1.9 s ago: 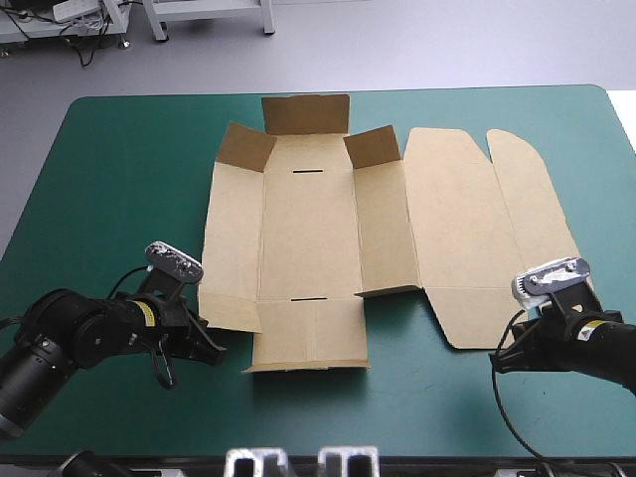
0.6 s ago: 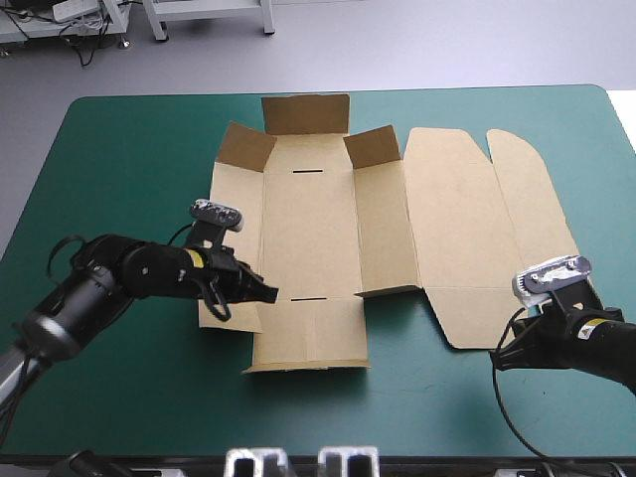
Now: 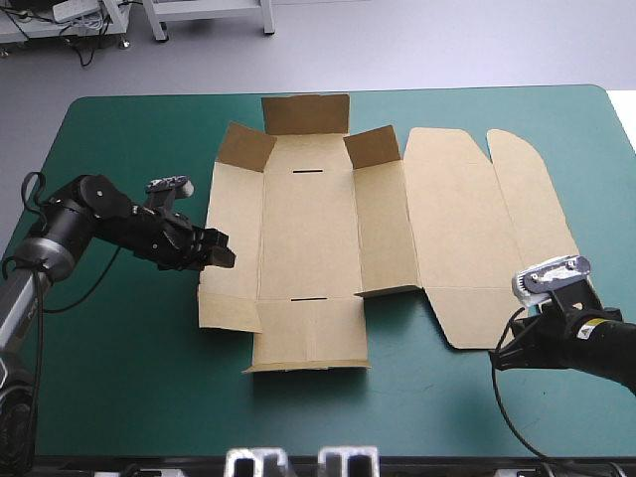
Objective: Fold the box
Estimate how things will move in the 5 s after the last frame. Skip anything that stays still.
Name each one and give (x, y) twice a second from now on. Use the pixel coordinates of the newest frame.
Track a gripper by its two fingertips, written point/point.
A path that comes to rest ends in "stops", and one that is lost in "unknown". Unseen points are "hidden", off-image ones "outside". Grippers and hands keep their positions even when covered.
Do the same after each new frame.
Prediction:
brown cardboard box: (378, 235) (378, 235) (378, 235) (385, 233) (400, 215) (421, 229) (408, 279) (365, 297) stops
left gripper: (235, 258)/(221, 262) (210, 262)/(198, 268) (241, 265)/(219, 274) (244, 257)/(240, 261) (250, 221)/(246, 225) (268, 193)/(265, 194) (292, 177)/(289, 172) (288, 167)/(287, 161) (286, 174)/(285, 168) (285, 176)/(284, 170) (286, 179)/(285, 173)
right gripper: (498, 358)/(496, 353) (498, 358)/(496, 353) (498, 358)/(496, 353) (498, 357)/(496, 352) (495, 354)/(493, 349) (496, 340)/(498, 323) (501, 290)/(512, 255) (495, 217)/(512, 185) (481, 157)/(487, 145) (463, 111)/(465, 106) (467, 127)/(469, 122)

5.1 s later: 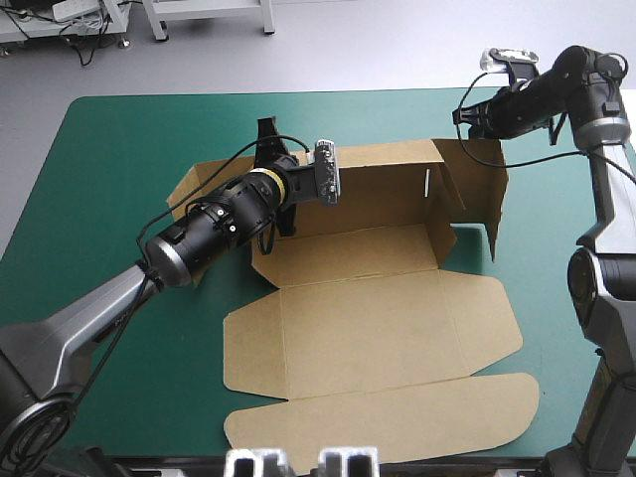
brown cardboard box: (361, 297) (355, 297) (354, 298) (354, 298) (354, 298) (356, 296) (358, 296) (356, 294) (366, 296) (382, 300) (399, 304)
left gripper: (287, 180)/(286, 174) (287, 179)/(286, 173) (287, 179)/(286, 173) (286, 181)/(285, 175) (287, 181)/(286, 176) (290, 185)/(289, 179) (292, 195)/(291, 189) (328, 234)/(310, 174) (305, 221)/(292, 179) (233, 201)/(225, 181) (160, 181)/(158, 184)
right gripper: (470, 136)/(472, 131) (459, 168)/(461, 162) (451, 224)/(451, 212) (443, 253)/(450, 221) (422, 239)/(454, 217) (411, 224)/(450, 207) (421, 216)/(453, 206) (430, 206)/(444, 203) (433, 202)/(443, 200) (454, 207)/(462, 206) (474, 213)/(480, 211)

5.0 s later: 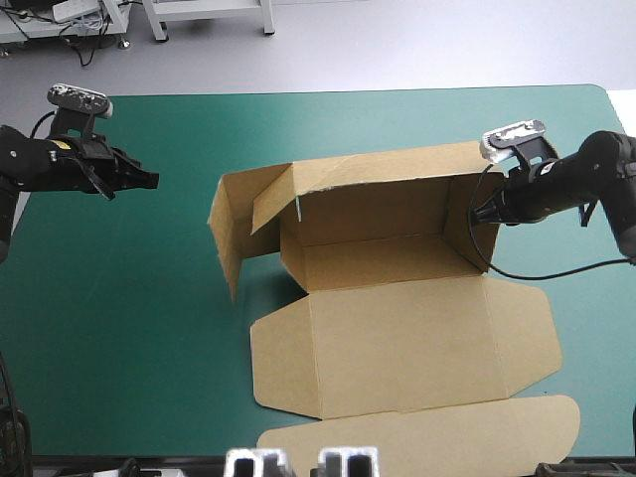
brown cardboard box: (399, 304) (402, 296) (399, 279) (394, 272) (388, 264) (398, 228) (410, 199) (401, 198) (405, 209) (409, 227) (402, 215)
left gripper: (157, 180)/(155, 184) (156, 204)/(154, 208) (160, 202)/(159, 206) (164, 198)/(162, 202) (164, 195)/(162, 199) (155, 185)/(153, 189) (157, 167)/(155, 171) (204, 152)/(203, 157) (246, 151)/(245, 156) (274, 150)/(273, 156) (288, 148)/(287, 154)
right gripper: (475, 214)/(481, 212) (467, 192)/(476, 192) (454, 177)/(473, 178) (446, 174)/(467, 177) (441, 183)/(452, 181) (468, 143)/(476, 141) (496, 118)/(504, 116) (491, 116)/(498, 114) (481, 121)/(489, 119) (467, 132)/(475, 130) (455, 129)/(463, 127)

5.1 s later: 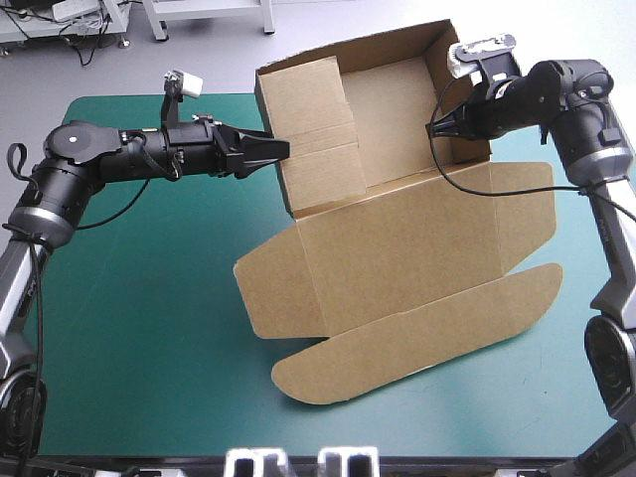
brown cardboard box: (399, 211) (386, 212) (392, 242) (396, 281) (391, 312) stops
left gripper: (289, 147)/(289, 153) (284, 136)/(272, 150) (286, 163)/(272, 172) (295, 194)/(285, 197) (305, 213)/(296, 214) (305, 214)/(296, 215) (317, 206)/(290, 206) (322, 204)/(279, 202) (283, 236)/(250, 233) (244, 268)/(220, 264) (213, 304)/(198, 300)
right gripper: (453, 127)/(461, 125) (443, 125)/(451, 123) (444, 150)/(452, 148) (448, 191)/(457, 189) (450, 232)/(459, 230) (450, 234)/(459, 232) (443, 235)/(467, 234) (435, 235)/(474, 233) (436, 219)/(469, 214) (437, 203)/(464, 195) (438, 199)/(457, 191)

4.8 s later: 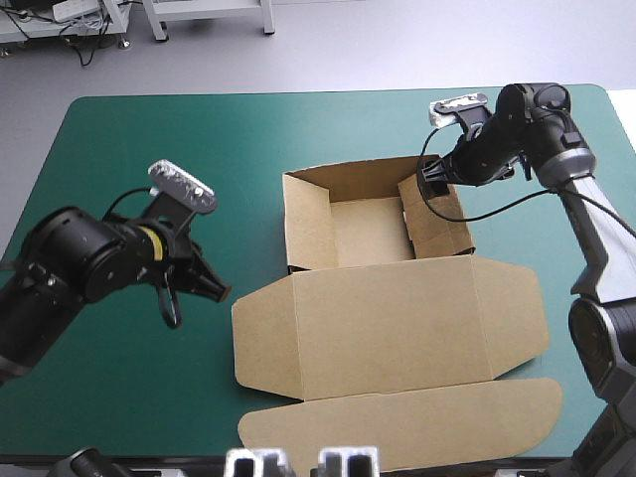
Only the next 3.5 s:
brown cardboard box: (392, 312) (392, 312) (436, 302) (510, 286) (570, 271) (574, 260) stops
left gripper: (221, 288)/(203, 283) (202, 327)/(191, 327) (195, 342)/(186, 343) (195, 340)/(187, 341) (195, 338)/(187, 340) (195, 338)/(187, 340) (203, 336)/(195, 339) (212, 336)/(205, 340)
right gripper: (437, 193)/(461, 183) (438, 208)/(452, 204) outside outside outside outside (464, 165)/(480, 144) (472, 258)/(484, 234)

